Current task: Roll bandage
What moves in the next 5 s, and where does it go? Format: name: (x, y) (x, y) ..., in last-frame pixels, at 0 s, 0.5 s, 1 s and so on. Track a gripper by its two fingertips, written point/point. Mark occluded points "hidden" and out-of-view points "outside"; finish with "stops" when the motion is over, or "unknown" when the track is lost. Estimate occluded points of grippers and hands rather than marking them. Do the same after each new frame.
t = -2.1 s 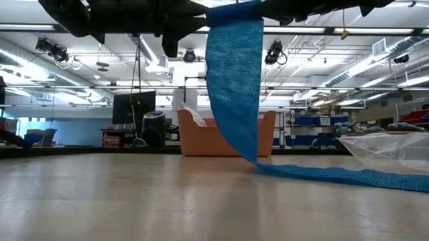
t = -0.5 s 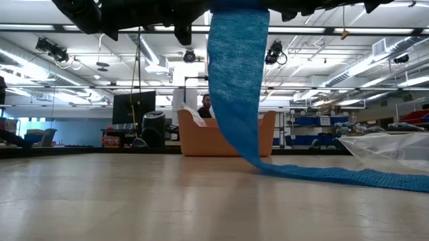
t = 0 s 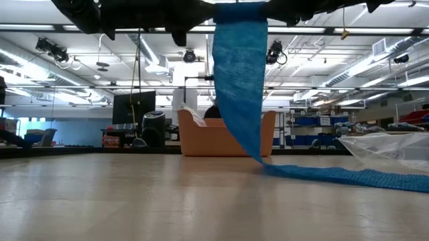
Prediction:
blue bandage: (253, 111) (255, 122) (253, 124) (251, 126) (256, 131) (266, 110) (259, 68) (237, 61) (226, 56) (219, 49) (211, 42)
robot's left gripper: (219, 11)/(219, 10) (215, 33)/(215, 33) (213, 39)/(213, 39) (215, 35)/(215, 35) (215, 35)/(215, 35) (208, 60)/(208, 60) (209, 76)/(209, 77) (201, 87)/(201, 87) (197, 78)/(197, 78) (190, 68)/(190, 68) (171, 18)/(171, 18)
robot's right gripper: (260, 8)/(258, 11) (309, 18)/(294, 29) outside outside outside outside outside outside outside outside outside

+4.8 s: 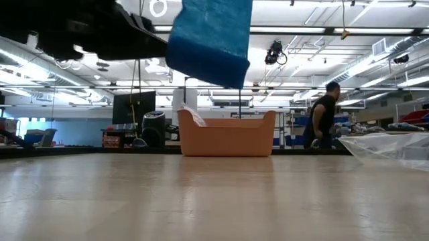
blue bandage: (211, 42) hidden hidden (240, 11) (238, 13) (240, 18) (226, 46) (136, 108) (179, 99) (220, 94) (224, 92)
robot's left gripper: (176, 51)/(176, 51) outside outside outside outside outside outside outside outside outside outside
robot's right gripper: outside outside outside (241, 37)/(241, 37) (239, 39)/(239, 39) (236, 44)/(236, 45) (238, 45)/(239, 47) (254, 48)/(252, 52) (256, 21)/(253, 31) outside outside

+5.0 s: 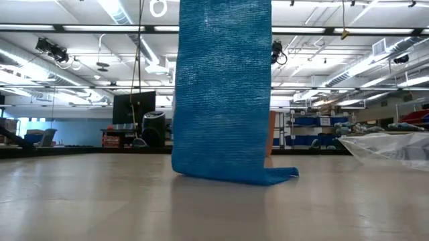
blue bandage: (224, 92) (226, 92) (232, 92) (241, 91) (236, 92) (231, 90) (231, 89) (228, 91) (230, 91) (243, 86) (243, 84)
robot's right gripper: outside outside outside outside outside outside outside outside outside (304, 66)/(290, 81) (265, 125)/(263, 136)

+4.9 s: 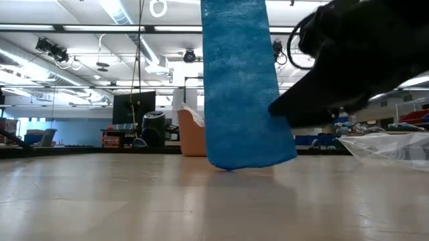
blue bandage: (243, 84) (244, 80) (231, 52) (218, 23) (205, 32) hidden hidden hidden hidden (233, 7) (229, 23)
robot's left gripper: outside outside outside (184, 27)/(184, 27) (180, 42)/(180, 42) (174, 25)/(174, 25) outside outside outside outside outside
robot's right gripper: (270, 113)/(267, 127) (261, 133)/(261, 135) outside outside outside outside outside outside outside (232, 21)/(232, 21) (231, 50)/(232, 51)

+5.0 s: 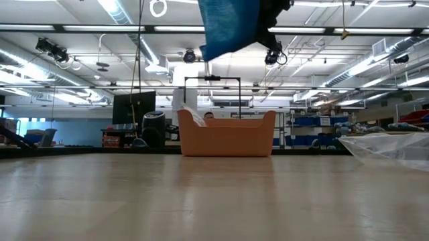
blue bandage: (229, 23) (232, 27) (180, 84) (161, 103) (186, 92) (216, 69) (218, 51) (226, 37) (232, 17) hidden (178, 10)
robot's left gripper: outside outside outside outside outside outside outside outside outside outside (158, 14)/(158, 14)
robot's right gripper: (231, 50)/(232, 51) (231, 44)/(237, 55) (232, 30)/(238, 53) (261, 57)/(257, 68) (281, 52)/(274, 70) (267, 53)/(262, 74) (255, 41)/(250, 63) (255, 38)/(250, 58) (264, 32)/(264, 33) outside outside

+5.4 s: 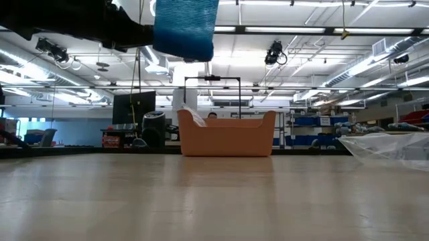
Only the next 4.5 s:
blue bandage: (185, 29) (181, 4) hidden hidden (198, 8) hidden hidden hidden (199, 1) hidden
robot's left gripper: (165, 39)/(165, 39) outside outside outside outside outside outside outside outside outside
robot's right gripper: outside outside outside (210, 3)/(210, 3) (213, 16)/(215, 26) outside/(235, 13) outside outside/(222, 1) outside outside

